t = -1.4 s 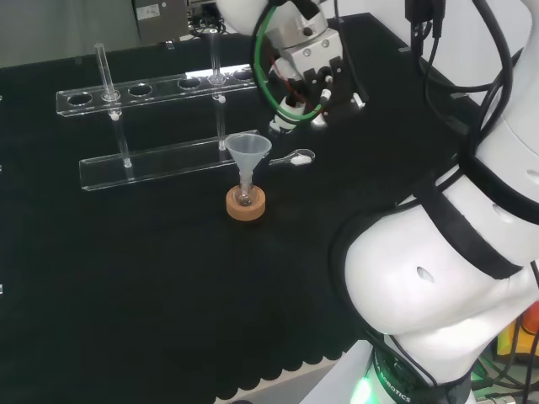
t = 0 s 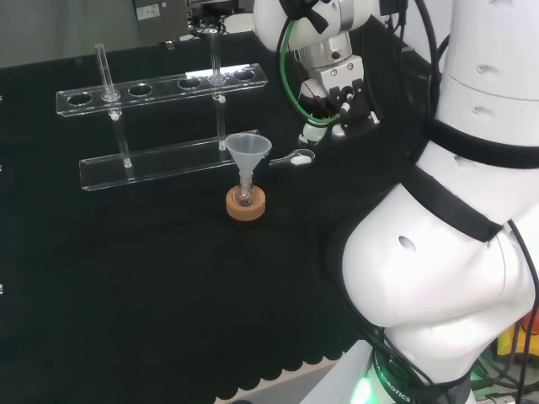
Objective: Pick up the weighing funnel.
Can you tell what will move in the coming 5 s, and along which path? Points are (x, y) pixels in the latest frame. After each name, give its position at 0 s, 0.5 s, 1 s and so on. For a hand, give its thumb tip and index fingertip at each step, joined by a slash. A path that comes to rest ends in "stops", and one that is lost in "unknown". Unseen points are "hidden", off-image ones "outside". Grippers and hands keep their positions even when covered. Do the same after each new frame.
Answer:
white robot hand: (303, 142)/(336, 135) (301, 150)/(334, 142) (298, 158)/(332, 150) (298, 163)/(332, 157) (299, 164)/(334, 160) (298, 165)/(332, 162) (298, 166)/(331, 163) stops

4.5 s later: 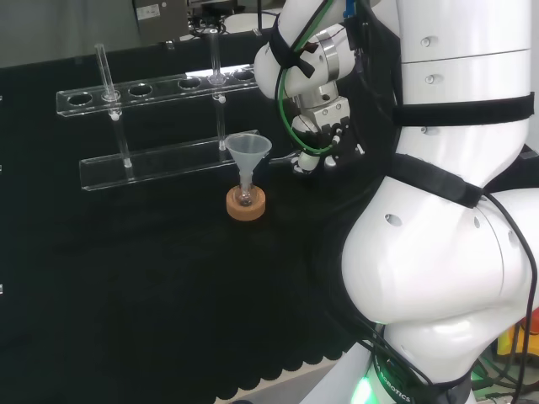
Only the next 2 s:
clear glass weighing funnel: (294, 157) (296, 157) (304, 149) (312, 139) (317, 131)
white robot hand: (298, 170)/(327, 164) (299, 169)/(328, 163) (308, 160)/(338, 154) (317, 150)/(348, 144) (323, 142)/(354, 136)

